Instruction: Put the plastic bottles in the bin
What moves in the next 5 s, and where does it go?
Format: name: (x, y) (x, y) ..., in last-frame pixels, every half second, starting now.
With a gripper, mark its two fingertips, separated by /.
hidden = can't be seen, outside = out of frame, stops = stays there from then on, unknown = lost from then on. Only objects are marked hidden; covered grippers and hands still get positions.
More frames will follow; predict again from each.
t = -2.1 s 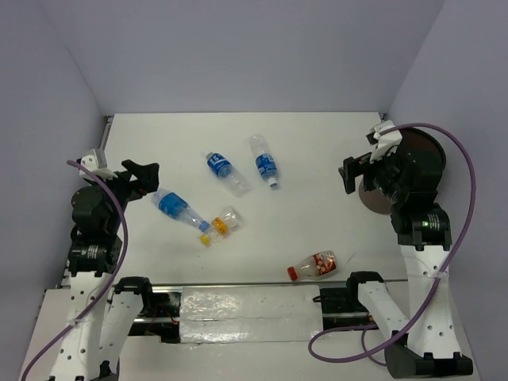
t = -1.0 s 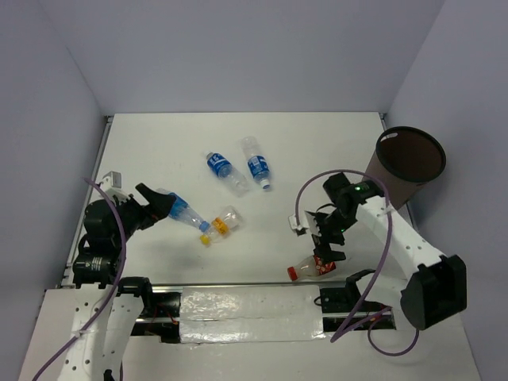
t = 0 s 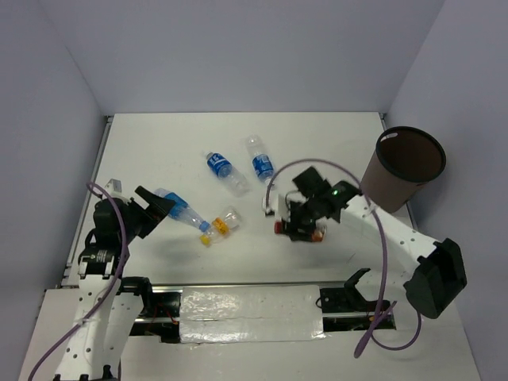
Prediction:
red-label bottle with red cap: (302, 229) (345, 154) (415, 130) (398, 161) hidden hidden hidden hidden hidden hidden hidden
small bottle with yellow cap: (221, 226) (221, 226) (221, 226) (221, 226) (221, 226) (221, 226) (221, 226) (266, 197) (366, 135) (410, 132) (409, 160)
robot's left gripper: (158, 218)/(174, 201) (162, 219)/(177, 200) (167, 219)/(181, 200) (168, 218)/(182, 199) (168, 219)/(183, 201) (164, 223)/(178, 205) (163, 230)/(178, 210) (164, 228)/(178, 208) (168, 227)/(182, 207) (168, 221)/(182, 201) (168, 221)/(181, 202)
robot's right gripper: (292, 239)/(292, 221) (339, 137)/(357, 125) (408, 120)/(432, 120) (385, 126)/(416, 120) (283, 218)/(277, 188) (241, 232)/(226, 209) (231, 230)/(221, 213) (248, 193)/(245, 171) (366, 141)/(387, 128) (407, 140)/(432, 139) (391, 142)/(422, 137)

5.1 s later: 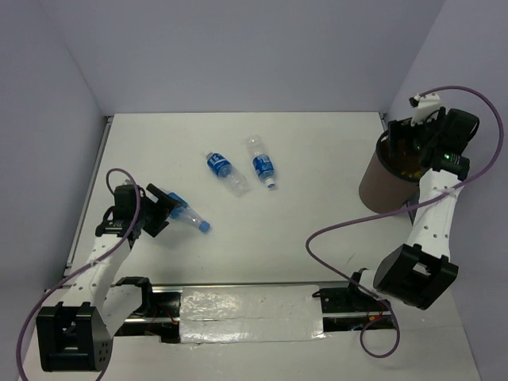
blue-label bottle with blue cap: (180, 210) (180, 210) (183, 205) (198, 188) (222, 180) (241, 165) (261, 146) (363, 120) (407, 141) (401, 162) (399, 159)
robot's left gripper: (167, 222)/(180, 202) (165, 220)/(178, 199) (177, 201)/(178, 199) (194, 183)/(196, 180) (220, 174)/(222, 171) (228, 165)/(233, 158) (222, 149)/(236, 137) (211, 164)/(227, 150) (214, 172)/(231, 157) (216, 171)/(235, 155) (217, 180)/(233, 169)
robot's right gripper: (387, 139)/(418, 131) (301, 168)/(315, 141) (265, 202)/(272, 180) (220, 186)/(234, 175) (222, 197)/(238, 184) (229, 198)/(235, 194) (257, 177)/(264, 169) (373, 131)/(388, 126) (396, 145)/(428, 143) (367, 146)/(393, 134) (332, 164)/(350, 148)

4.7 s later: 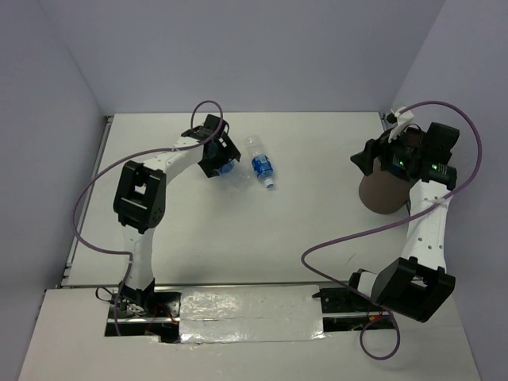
blue-label bottle with white cap: (229, 170) (222, 171) (239, 173) (255, 182) (259, 182) (261, 181) (293, 152) (378, 125) (411, 142) (399, 151) (393, 148)
robot's left gripper: (217, 174)/(236, 160) (219, 180)/(232, 172) (239, 181)/(248, 178) (258, 193)/(265, 194) (261, 194)/(267, 195) (260, 193)/(270, 195) (248, 179)/(261, 185) (227, 172)/(242, 171) (220, 173)/(236, 166) (230, 157)/(249, 146) (248, 159)/(269, 153)
robot's right gripper: (351, 156)/(373, 143) (304, 177)/(318, 162) (278, 162)/(291, 164) (253, 161)/(268, 163) (248, 165)/(264, 167) (249, 167)/(259, 168) (279, 136)/(290, 131) (366, 103)/(388, 96) (412, 120)/(436, 116) (395, 125)/(429, 117) (329, 166)/(343, 145)

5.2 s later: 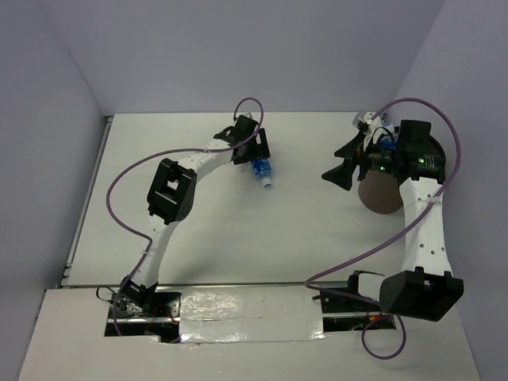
blue-label bottle with white cap: (259, 161) (257, 163) (256, 174) (259, 178) (260, 173) (264, 164) (314, 135) (403, 115) (422, 141) (419, 163) hidden
robot's left gripper: (246, 161)/(267, 155) (249, 164)/(265, 159) (250, 172)/(264, 163) (254, 178)/(268, 169) (256, 173)/(270, 164) (250, 165)/(269, 155) (198, 137)/(218, 126) (192, 165)/(212, 154) (193, 168)/(212, 158) (198, 167)/(216, 159) (201, 165)/(218, 160)
robot's right gripper: (322, 174)/(334, 154) (292, 196)/(303, 184) (269, 187)/(289, 188) (256, 182)/(274, 184) (253, 187)/(268, 187) (254, 182)/(264, 179) (307, 154)/(318, 145) (394, 123)/(415, 118) (413, 144)/(434, 142) (403, 140)/(436, 136) (337, 140)/(354, 127)

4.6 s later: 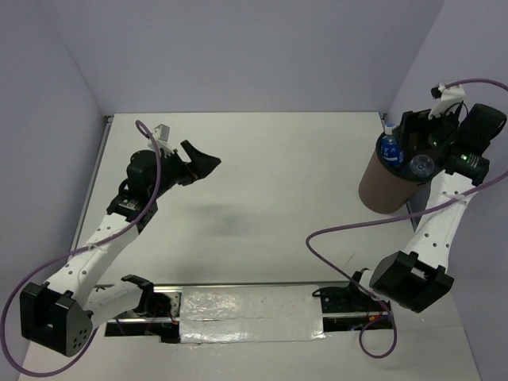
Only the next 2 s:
robot's left gripper: (201, 166)/(219, 159) (199, 165)/(216, 160) (197, 167)/(211, 168) stops
robot's right gripper: (393, 129)/(425, 122) (328, 148)/(345, 134) (321, 168)/(347, 153) (329, 175)/(358, 163) (328, 182)/(356, 171)

